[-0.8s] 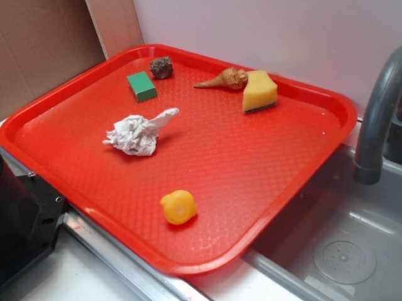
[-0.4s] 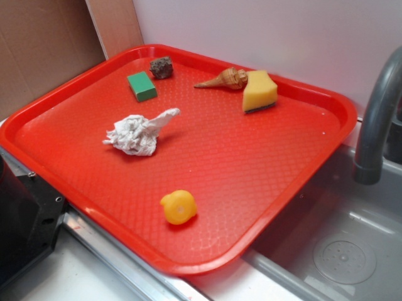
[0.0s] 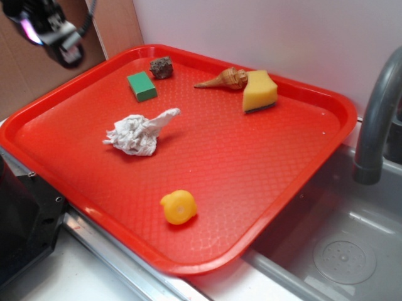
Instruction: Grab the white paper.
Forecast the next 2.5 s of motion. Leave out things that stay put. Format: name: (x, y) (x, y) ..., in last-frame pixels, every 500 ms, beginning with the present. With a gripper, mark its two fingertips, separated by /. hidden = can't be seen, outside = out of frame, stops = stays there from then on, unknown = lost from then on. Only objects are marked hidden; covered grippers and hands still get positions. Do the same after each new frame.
crumpled white paper: (137, 134) (134, 135) (131, 136) (119, 135) (119, 136) (80, 113)
robot's right gripper: (41, 41)/(73, 58) (139, 109)/(150, 136) (152, 132)/(164, 162) (132, 127)/(145, 146) (140, 125)/(147, 132) (100, 67)/(111, 73)

